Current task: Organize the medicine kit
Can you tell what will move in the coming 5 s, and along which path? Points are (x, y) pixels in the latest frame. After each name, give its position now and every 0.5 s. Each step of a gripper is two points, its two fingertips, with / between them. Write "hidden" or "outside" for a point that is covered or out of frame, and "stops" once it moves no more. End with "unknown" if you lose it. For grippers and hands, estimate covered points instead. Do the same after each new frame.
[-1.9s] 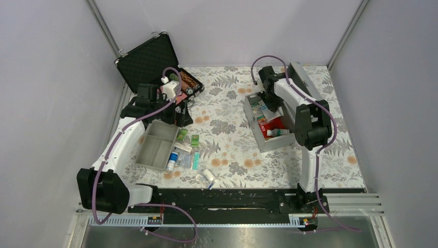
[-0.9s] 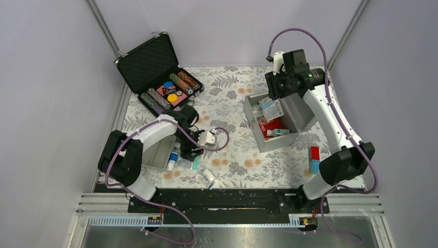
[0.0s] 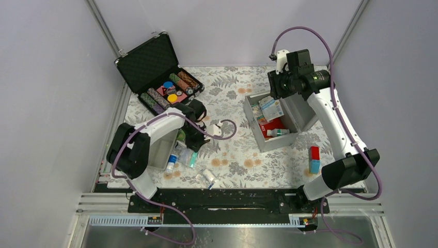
clear zip bag with teal strip: (188, 158) (196, 138) (212, 112) (219, 99) (227, 102) (267, 107) (261, 110) (261, 111) stops
robot's left gripper: (197, 152)/(197, 152) (205, 131)/(205, 131) (217, 102)/(217, 102) (221, 87)/(221, 87) (217, 88)/(222, 88) (208, 93)/(219, 93) (203, 91)/(216, 92) (203, 91)/(215, 92) (203, 92)/(215, 93) (202, 93)/(215, 93) (194, 96)/(208, 103)
robot's right gripper: (271, 95)/(279, 92) (257, 99)/(269, 94) (233, 100)/(240, 96) (219, 108)/(222, 106) (232, 110)/(232, 110) (267, 107)/(267, 107) (269, 112)/(269, 112) (266, 111)/(266, 111) (256, 115)/(256, 115) (263, 114)/(265, 114) (266, 106)/(273, 103)

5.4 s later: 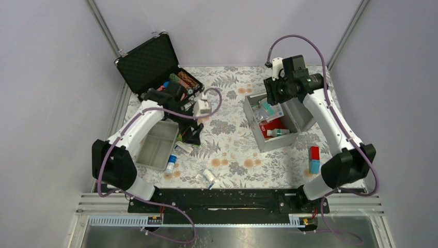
grey divided tray: (157, 145) (157, 145) (157, 145) (158, 145) (158, 145) (159, 137) (191, 94) (243, 87) (267, 89) (271, 102) (272, 109)
robot's left gripper: (198, 129)/(201, 144) (200, 149)/(196, 167) (199, 144)/(199, 161) (161, 134)/(172, 138) (157, 150)/(158, 150) (153, 146)/(153, 146) (190, 95)/(190, 95) (242, 88)/(243, 88) (274, 100)/(274, 100) (272, 108)/(272, 108) (271, 113)/(273, 111)
robot's right gripper: (268, 102)/(276, 98) (270, 105)/(278, 102) (271, 117)/(279, 113) (271, 121)/(280, 117) (269, 116)/(277, 112) (269, 115)/(277, 111) (284, 96)/(293, 93) (306, 97)/(317, 95) (312, 97)/(324, 96) (310, 101)/(321, 100) (306, 104)/(316, 102)

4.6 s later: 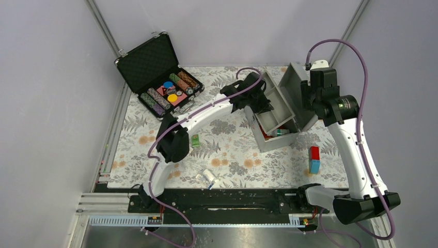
grey divided tray: (272, 104) (272, 110) (271, 116) stops
robot's left gripper: (272, 109)/(272, 108) (270, 114)/(274, 111) (260, 97)/(277, 88) (190, 73)/(209, 73) (184, 93)/(202, 95) (185, 93)/(202, 95) (185, 96)/(203, 97) (185, 95)/(203, 96) (185, 95)/(203, 96) (183, 101)/(201, 102) (173, 132)/(189, 133)
robot's right gripper: (309, 102)/(320, 100) (305, 104)/(316, 103) (290, 109)/(300, 106) (273, 114)/(277, 113) (270, 120)/(274, 119) (271, 121)/(273, 121) (274, 121)/(274, 121) (273, 120)/(273, 120) (274, 121)/(274, 121) (270, 123)/(274, 122) (270, 101)/(276, 98)

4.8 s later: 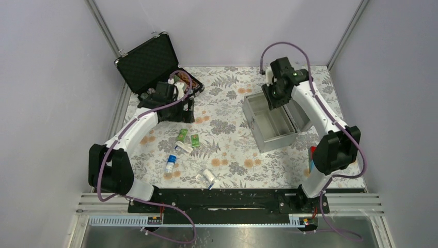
small green box: (182, 135) (182, 135) (182, 135) (187, 129) (209, 102) (246, 115) (265, 123) stops
robot's left gripper: (177, 119)/(194, 120) (173, 137)/(188, 138) (179, 135)/(187, 136) (184, 132)/(188, 133) (215, 94)/(218, 94) (261, 114)/(264, 113) (259, 118)/(270, 113) (207, 104)/(221, 104) (183, 136)/(198, 137) (190, 141)/(201, 143) (193, 141)/(200, 142)
robot's right gripper: (270, 109)/(275, 107) (268, 102)/(275, 98) (266, 106)/(274, 103) (266, 107)/(273, 103) (279, 103)/(287, 99) (293, 107)/(302, 103) (293, 112)/(303, 108) (282, 113)/(291, 108) (270, 113)/(279, 110) (271, 116)/(281, 112) (272, 117)/(281, 114)

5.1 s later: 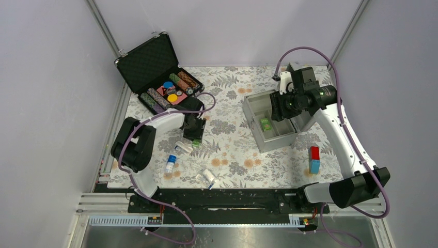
small green box: (196, 141) (204, 133) (250, 112) (269, 122) (269, 126) (270, 130) stops
robot's left gripper: (194, 140)/(201, 141) (204, 132)/(209, 133) (253, 106)/(257, 106) (264, 127)/(268, 125) (266, 129)/(275, 124) (237, 105)/(252, 100) (201, 95)/(217, 93) (194, 94)/(210, 92) (191, 93)/(207, 91) stops
robot's right gripper: (272, 118)/(281, 115) (275, 118)/(284, 115) (299, 100)/(312, 97) (303, 101)/(316, 98) (302, 102)/(315, 100) (276, 122)/(282, 121) (264, 125)/(268, 125) (263, 122)/(268, 122) (260, 121)/(264, 121) (258, 112)/(262, 111) (262, 126)/(267, 125)

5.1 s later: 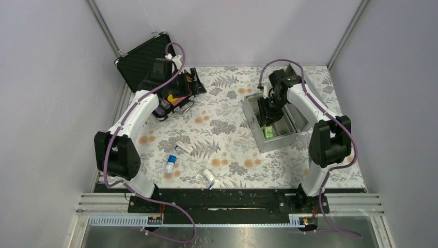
white bottle with blue label: (170, 164) (170, 164) (170, 164) (170, 164) (170, 164) (178, 148) (201, 107) (221, 84) (224, 79) hidden hidden
robot's left gripper: (189, 94)/(205, 90) (189, 93)/(205, 90) (184, 97)/(201, 95) (159, 139)/(176, 143) (163, 155)/(172, 158) (173, 155)/(174, 155) (200, 96)/(201, 96) (217, 78)/(217, 77) (220, 77)/(220, 77) (204, 83)/(207, 78) (198, 85)/(202, 81)
robot's right gripper: (261, 126)/(266, 125) (261, 124)/(267, 123) (262, 120)/(268, 119) (270, 122)/(278, 120) (268, 123)/(275, 120) (267, 122)/(275, 119) (248, 103)/(262, 98) (226, 94)/(235, 92) (223, 89)/(226, 89) (260, 98)/(262, 94) (264, 93)/(264, 88)

